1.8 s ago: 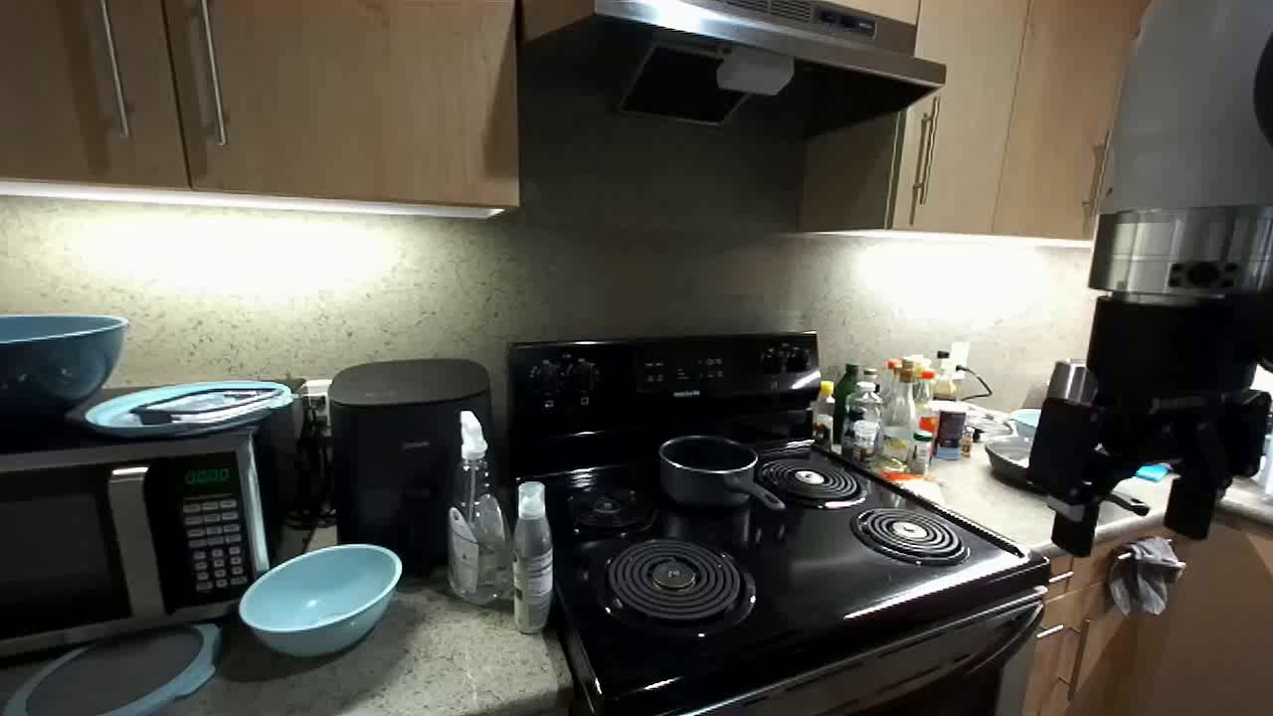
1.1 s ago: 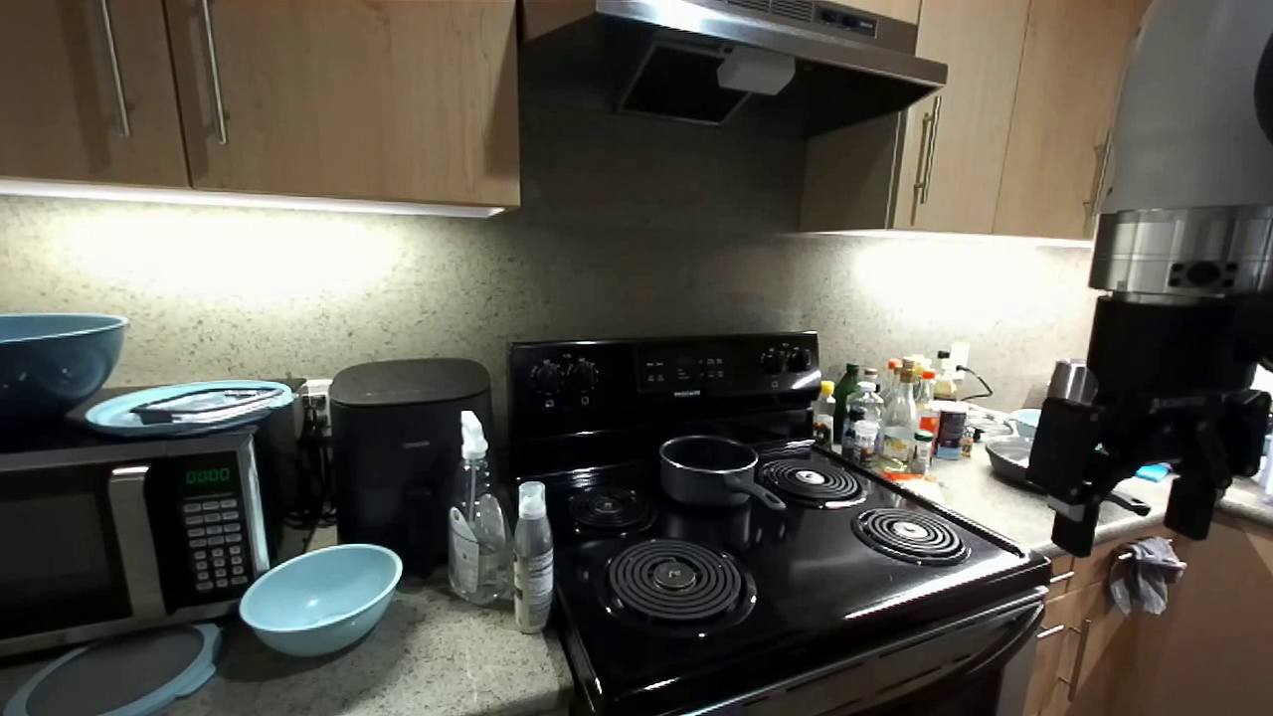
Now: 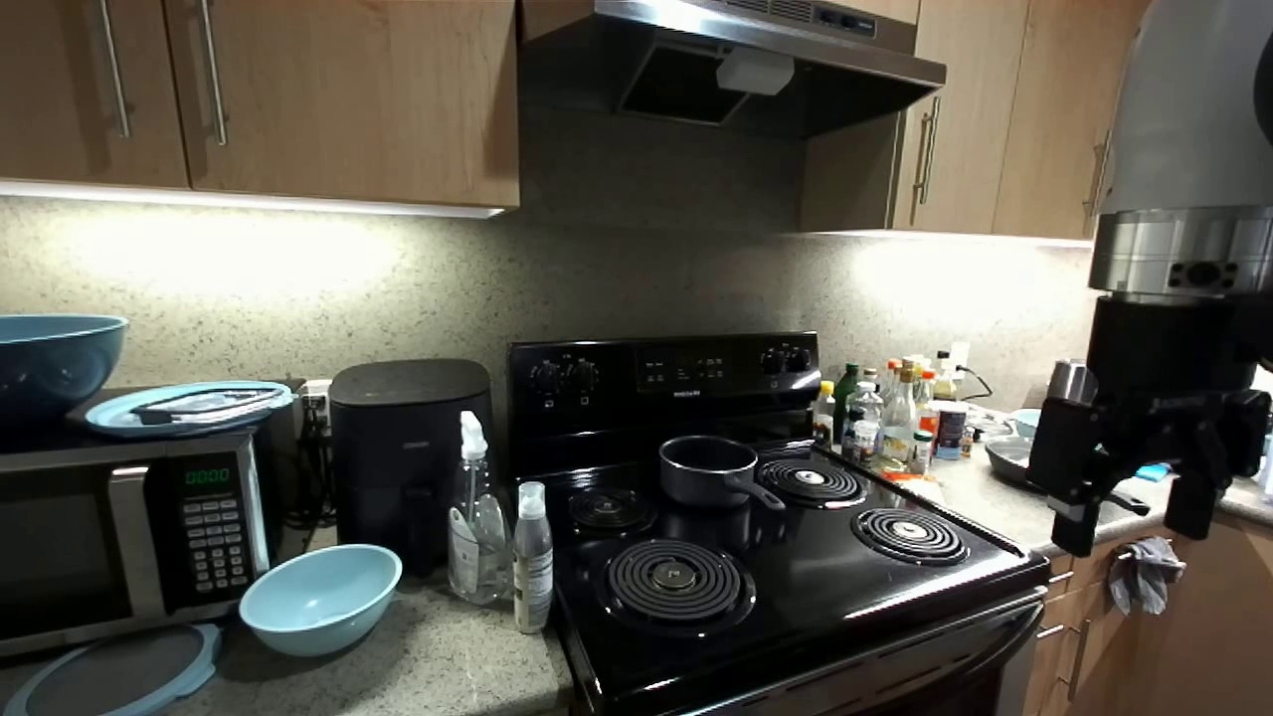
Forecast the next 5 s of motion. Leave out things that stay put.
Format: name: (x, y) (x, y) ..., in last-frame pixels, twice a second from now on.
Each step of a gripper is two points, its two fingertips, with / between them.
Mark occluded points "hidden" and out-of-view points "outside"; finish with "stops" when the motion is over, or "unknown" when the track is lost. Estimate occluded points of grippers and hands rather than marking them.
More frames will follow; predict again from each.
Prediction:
gripper: (1182, 535)/(1075, 550) (1182, 535)/(1075, 550) (1182, 535)/(1075, 550) (1182, 535)/(1075, 550) (1182, 535)/(1075, 550) (1079, 464)/(984, 475) (980, 410)/(897, 416) (961, 412)/(880, 416) (892, 387)/(820, 380) (848, 394)/(784, 399) (837, 394)/(772, 400)

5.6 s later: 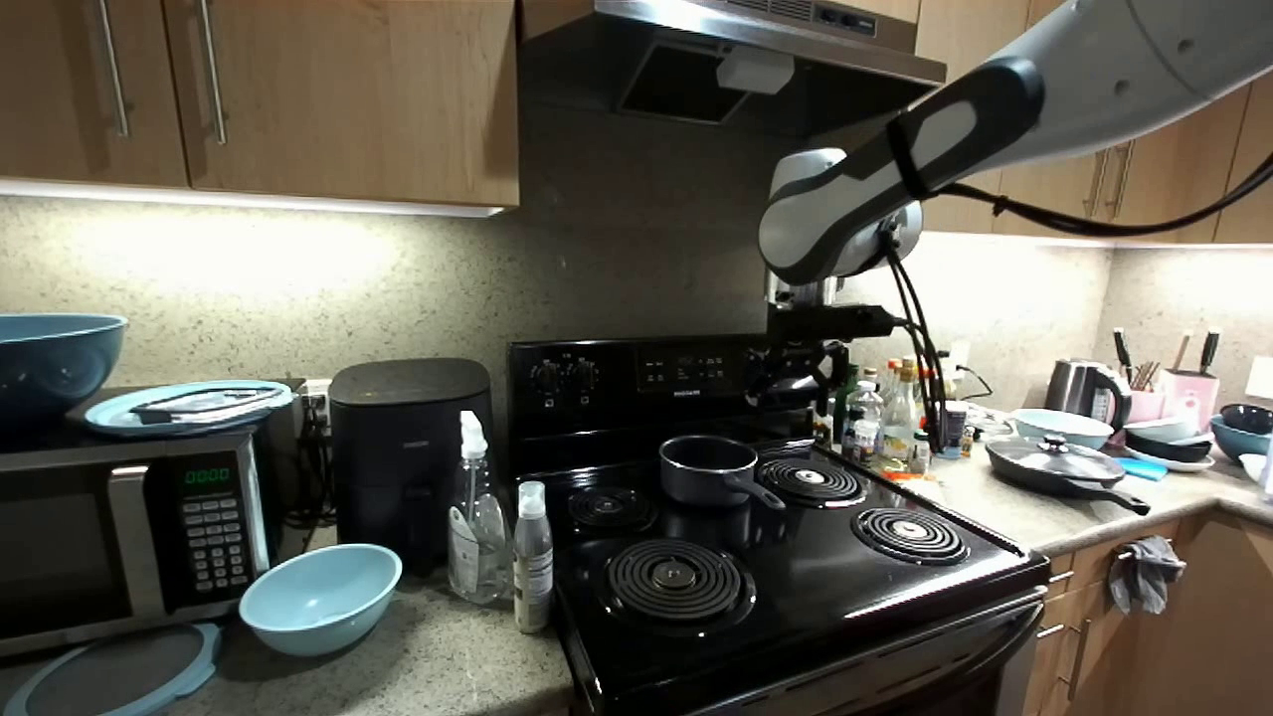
gripper: (818, 414)/(760, 419) (823, 436)/(765, 443) (809, 454)/(753, 461) (812, 486)/(759, 497) (806, 487)/(754, 497) (809, 500)/(766, 513) (807, 505)/(767, 520) (760, 492)/(722, 507) (756, 492)/(718, 507) (764, 505)/(730, 519) (758, 515)/(741, 521)

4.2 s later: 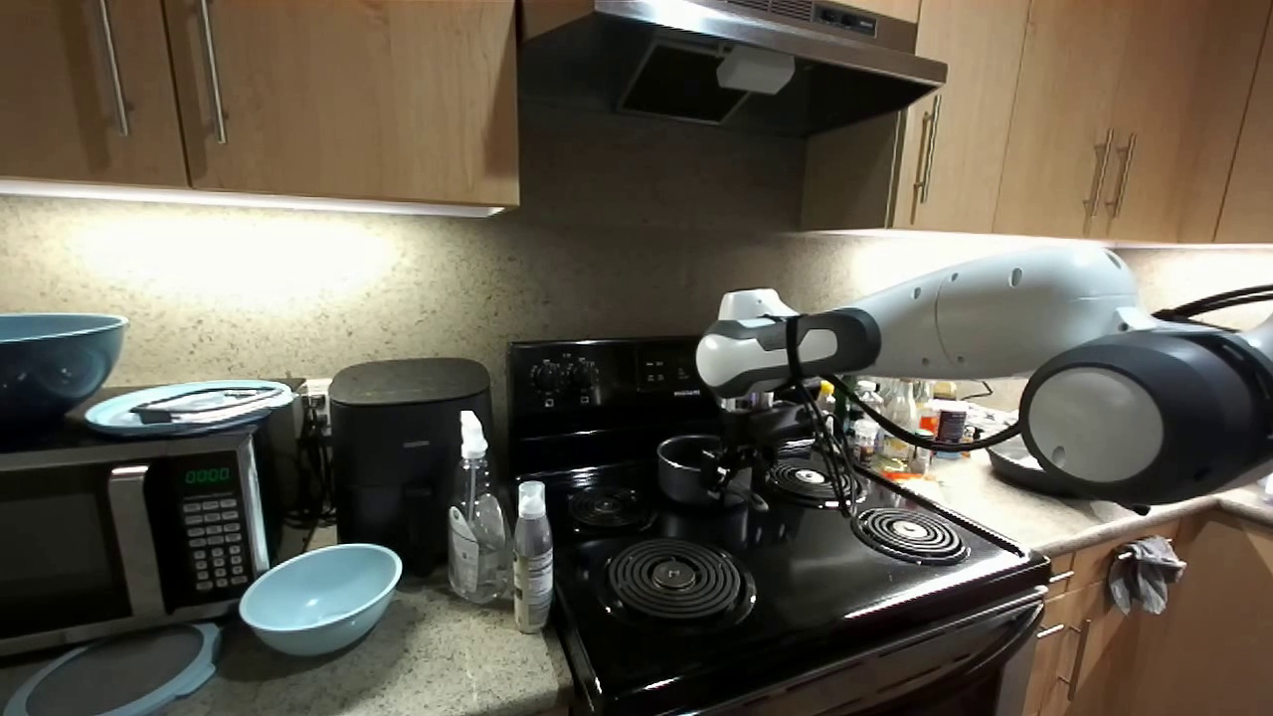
gripper: (758, 495)/(720, 510) (763, 510)/(735, 521) (755, 518)/(746, 522) (743, 509)/(739, 511) (736, 501)/(732, 502) (741, 505)/(733, 508) (754, 513)/(725, 522) (745, 464)/(703, 477) (736, 451)/(694, 463) (753, 486)/(715, 497) (747, 493)/(729, 499)

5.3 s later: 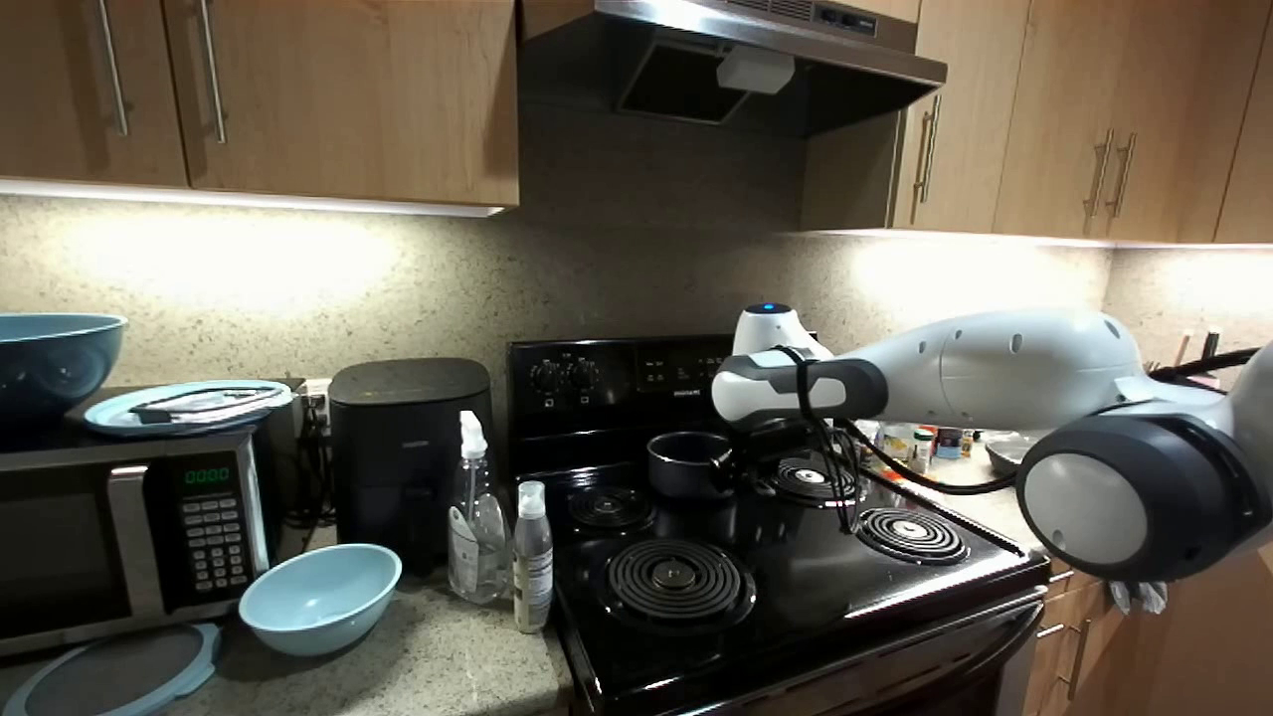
dark saucepan: (698, 467) (700, 466) (703, 464) (705, 463) (707, 463) (710, 463) (710, 463) (710, 463) (712, 462) (719, 460) (728, 459)
gripper: (747, 496)/(738, 499) (750, 488)/(750, 489) (753, 485)/(753, 485) (752, 494)/(752, 494) (751, 506)/(751, 506) (754, 506)/(754, 506) (753, 503)/(753, 503) (751, 501)/(750, 501) (749, 500)/(748, 500) (770, 519)/(770, 519) (774, 519)/(773, 519)

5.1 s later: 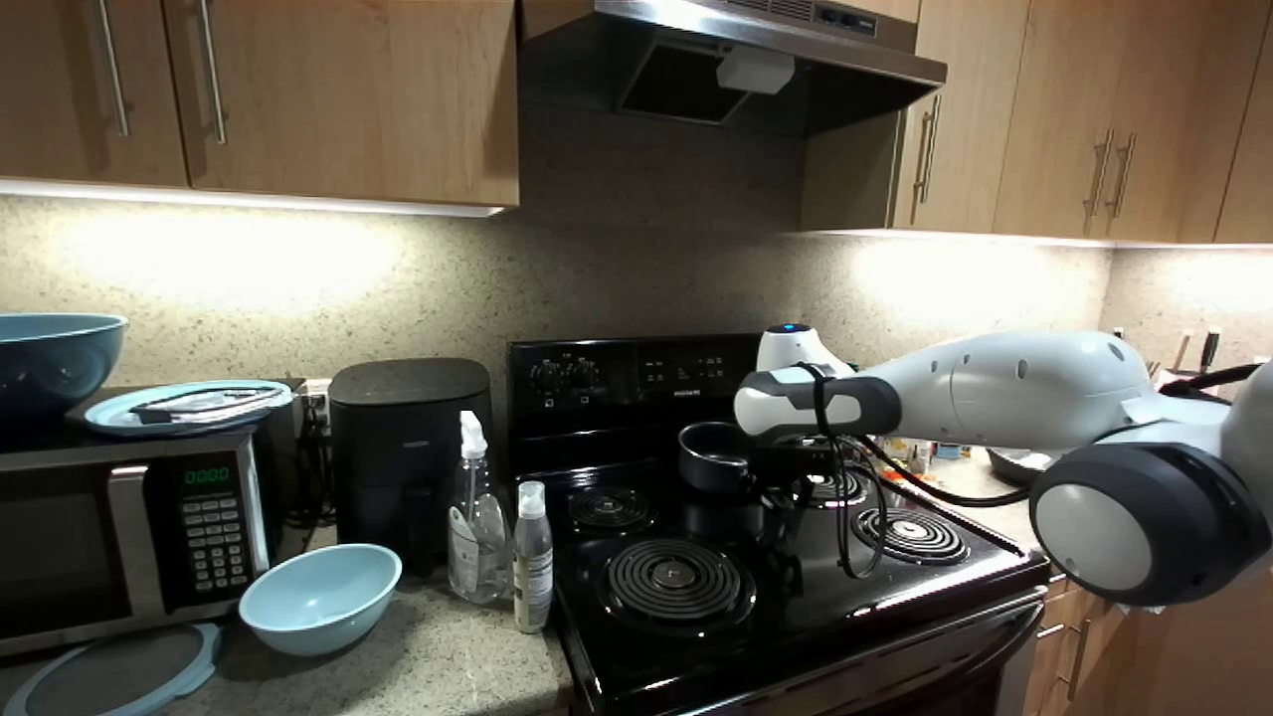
gripper: (774, 519)/(773, 519) (780, 525)/(780, 525) (784, 530)/(784, 530) (783, 528)/(783, 528) (761, 524)/(761, 524) (752, 522)/(752, 522) (736, 516)/(736, 516) (652, 487)/(652, 487) (637, 482)/(637, 482) (643, 484)/(640, 484) (665, 509)/(663, 509)

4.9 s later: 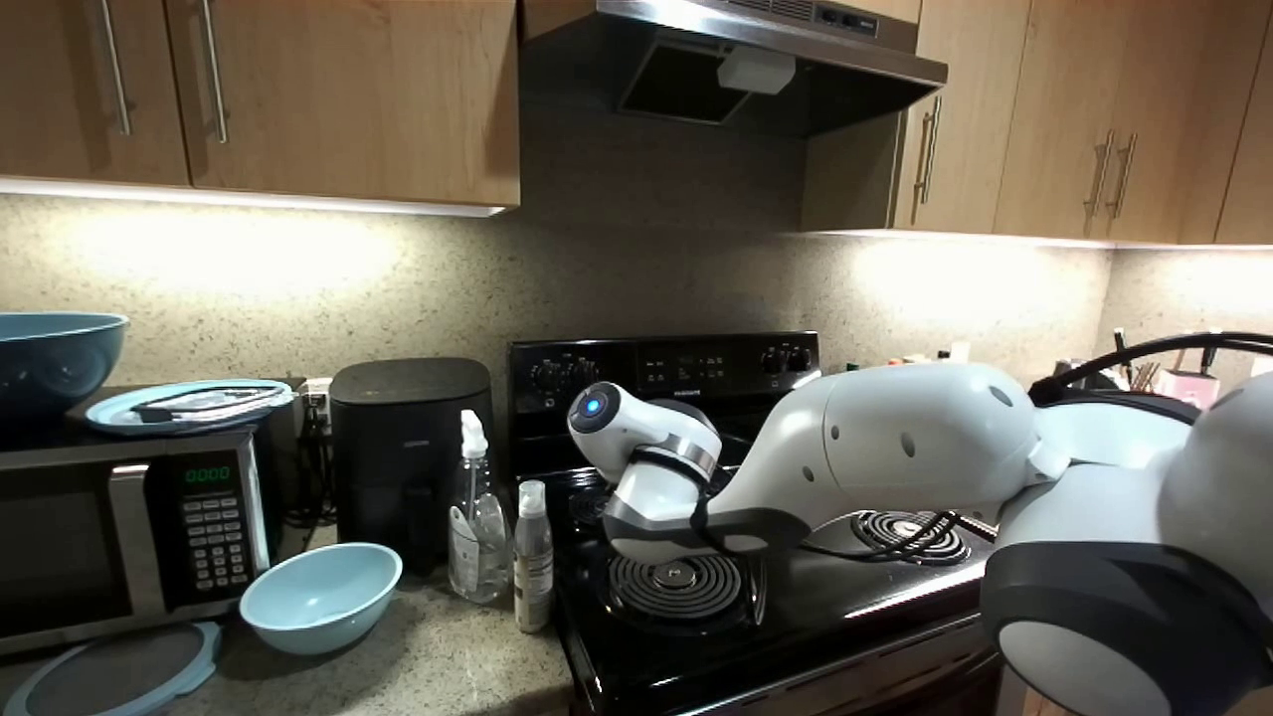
gripper: (665, 506)/(663, 507) (655, 516)/(652, 516) (651, 517)/(648, 517) (649, 493)/(623, 487) (639, 470)/(592, 453) (649, 470)/(603, 451) (679, 475)/(639, 449) (693, 480)/(657, 450) (696, 481)/(663, 449) (732, 484)/(710, 445) (744, 481)/(731, 440)

